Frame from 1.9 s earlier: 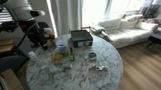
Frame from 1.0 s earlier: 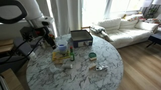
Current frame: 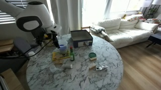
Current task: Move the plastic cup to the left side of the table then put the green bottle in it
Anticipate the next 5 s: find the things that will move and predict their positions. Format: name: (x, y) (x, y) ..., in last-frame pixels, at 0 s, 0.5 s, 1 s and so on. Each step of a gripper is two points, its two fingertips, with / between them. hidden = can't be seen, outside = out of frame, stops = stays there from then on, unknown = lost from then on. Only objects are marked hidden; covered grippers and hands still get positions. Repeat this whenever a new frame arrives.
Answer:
translucent plastic cup: (63, 47) (63, 47) (63, 47) (63, 47) (63, 46) (58, 42) (50, 39) (47, 38) stops
gripper: (59, 48)/(57, 42) (60, 49)/(59, 43) (60, 49)/(60, 43) (62, 49)/(61, 46) (62, 47)/(62, 47) (60, 43)/(60, 42) (51, 36)/(51, 35) (47, 34)/(47, 34) (48, 35)/(48, 35) (50, 36)/(49, 36) (50, 36)/(49, 36)

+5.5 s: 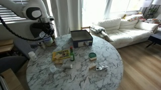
translucent plastic cup: (47, 39) (47, 40) (48, 42) (49, 44) stops
gripper: (52, 37)/(50, 37) (55, 38)/(51, 37) (55, 38)/(54, 38) (56, 37)/(55, 37) (54, 34)/(50, 32) (54, 34)/(50, 32) (61, 36)/(56, 34) (65, 39)/(60, 37) (69, 44)/(63, 41) (73, 47)/(67, 44) (72, 50)/(68, 49)

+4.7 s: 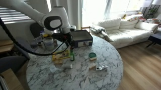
green bottle with red cap: (72, 55) (71, 53) (70, 50) (68, 48) (62, 42) (56, 36) (50, 31) (48, 35) (47, 38) (47, 38) (47, 39)
gripper: (73, 49)/(68, 47) (71, 51)/(69, 50) (71, 50)/(70, 49) (68, 43)/(66, 43) (62, 38)/(60, 37) (54, 29)/(52, 29) (50, 26)/(47, 26) (47, 30)/(44, 30) (48, 34)/(45, 34) (49, 35)/(45, 35) (51, 30)/(44, 31)

